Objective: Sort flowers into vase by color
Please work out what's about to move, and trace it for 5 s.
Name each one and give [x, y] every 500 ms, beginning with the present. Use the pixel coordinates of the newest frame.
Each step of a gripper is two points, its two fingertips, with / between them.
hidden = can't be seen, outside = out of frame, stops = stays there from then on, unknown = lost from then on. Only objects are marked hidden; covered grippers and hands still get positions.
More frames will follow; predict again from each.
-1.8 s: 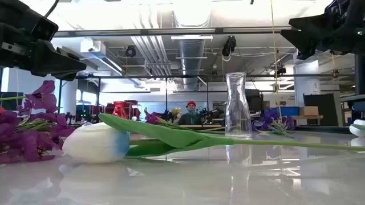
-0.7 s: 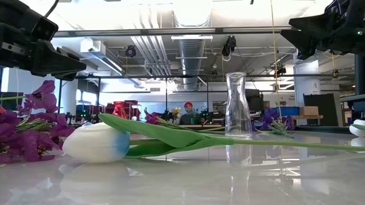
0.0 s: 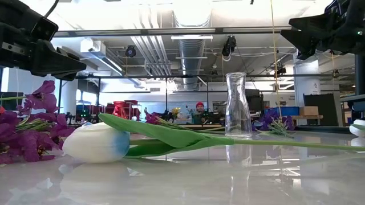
robot's left gripper: [84, 68]/[84, 68] [84, 68]/[84, 68] [84, 68]/[84, 68] [85, 68]/[85, 68] outside [93, 5]/[93, 5] [89, 54]/[89, 54] [91, 60]/[91, 60] [60, 79]/[60, 79] [48, 100]/[54, 99] [5, 105]/[19, 110]
robot's right gripper: [284, 32]/[277, 41] [284, 32]/[277, 41] [284, 32]/[277, 41] [284, 33]/[277, 41] [280, 26]/[274, 41] [255, 38]/[254, 51] [251, 35]/[251, 48] [250, 36]/[250, 49] [249, 39]/[250, 51] [247, 51]/[248, 62] [247, 51]/[248, 62]

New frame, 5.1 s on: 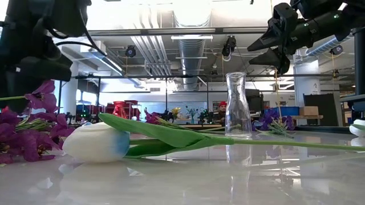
magenta flower bunch: [39, 124] [39, 124] [42, 126] [69, 114] [108, 70] [140, 18] [135, 28] [130, 38] [128, 49] [129, 60] [128, 67]
robot's left gripper: [2, 106]/[16, 112] [0, 129]/[16, 134] [1, 135]/[11, 139] [28, 128]/[28, 128] [96, 73]/[96, 73] [145, 2]/[145, 2] [138, 28]/[138, 28] [125, 44]/[125, 44] [124, 56]/[124, 56] [125, 66]/[125, 66] [123, 72]/[124, 72]

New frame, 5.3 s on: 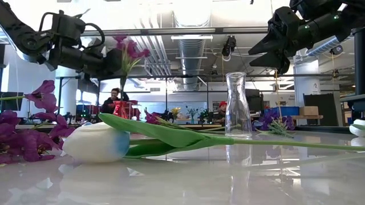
magenta flower bunch: [128, 71] [131, 75] [132, 78] stops
dark purple flower bunch: [275, 125] [275, 125] [275, 125] [275, 125] [275, 125] [275, 125] [275, 125] [275, 125] [271, 124] [261, 109] [236, 68]
robot's left gripper: [123, 75]/[126, 74] [119, 86]/[125, 84] [112, 92]/[118, 89] [112, 81]/[116, 75] [112, 82]/[116, 76] [110, 85]/[115, 79] [110, 85]/[114, 79] [110, 85]/[114, 79] [111, 84]/[116, 78] [116, 75]/[120, 69] [128, 45]/[129, 36]
robot's right gripper: [248, 54]/[249, 64] [248, 54]/[249, 64] [247, 60]/[251, 71] [266, 104]/[278, 109] [278, 117]/[291, 118] [277, 118]/[291, 118] [274, 123]/[295, 124] [274, 137]/[291, 137] [276, 135]/[283, 135] [274, 118]/[274, 118] [229, 42]/[229, 42]

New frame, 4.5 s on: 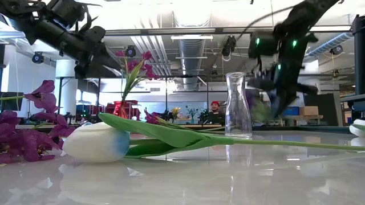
dark purple flower bunch: [261, 109] [236, 68] [211, 26] [186, 1] [168, 1] [164, 2] [163, 4] [161, 6] [150, 21] [138, 37] [127, 52]
robot's left gripper: [116, 75]/[120, 69] [128, 45]/[129, 36] [132, 22]/[131, 11] [146, 12]/[143, 1] [158, 15]/[157, 5] [171, 12]/[169, 2] [173, 10]/[171, 3] [171, 16]/[171, 15] [148, 41]/[148, 41] [130, 64]/[130, 64] [131, 72]/[132, 72]
robot's right gripper: [274, 118]/[274, 118] [229, 42]/[229, 42] [207, 18]/[207, 18] [183, 4]/[183, 5] outside outside [159, 0]/[159, 1] [161, 8]/[162, 15] [182, 31]/[184, 40] [194, 41]/[196, 49] [193, 40]/[196, 48]

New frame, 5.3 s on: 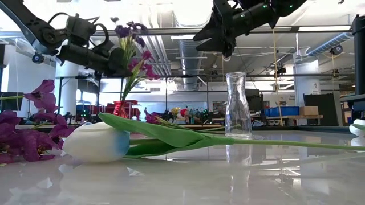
magenta flower bunch: [133, 78] [133, 78] [133, 79] [129, 79] [125, 78] stops
dark purple flower bunch: [126, 55] [124, 63] [124, 74] [120, 75] [117, 76] [116, 76] [114, 76] [111, 76] stops
robot's left gripper: [131, 74]/[131, 74] [128, 80]/[129, 79] [125, 86]/[128, 84] [116, 90]/[122, 87] [112, 94]/[118, 90] [108, 98]/[115, 94] [106, 101]/[112, 94] [96, 101]/[103, 93] [93, 101]/[100, 91] [95, 93]/[101, 80] [95, 87]/[99, 72]
robot's right gripper: [193, 40]/[196, 49] [193, 40]/[196, 49] [193, 40]/[196, 49] [193, 40]/[196, 49] [192, 42]/[195, 51] [192, 43]/[195, 51] [193, 43]/[195, 52] [195, 47]/[199, 56] [202, 44]/[206, 53] [205, 21]/[205, 32] outside

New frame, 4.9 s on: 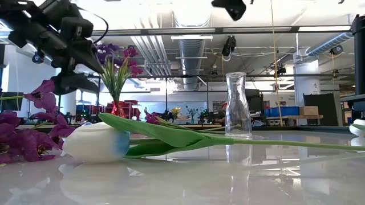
white and blue tulip: [180, 141] [180, 141] [180, 141] [180, 140] [180, 140] [193, 33] [216, 4] [238, 3] [234, 13] [233, 41] [237, 50]
robot's left gripper: [96, 88]/[101, 73] [84, 82]/[86, 63] [60, 76]/[57, 53] [65, 66]/[58, 41] [72, 68]/[63, 44] [76, 70]/[65, 48] [92, 66]/[87, 48] [97, 64]/[93, 46] [98, 64]/[94, 47] [98, 64]/[94, 47] [69, 66]/[58, 39]
robot's right gripper: outside/[212, 3] outside/[244, 4] [294, 63]/[278, 79] [242, 132]/[232, 132] [216, 161]/[212, 158] [168, 21]/[168, 21] outside outside outside [224, 16]/[230, 18] [229, 16]/[241, 20]

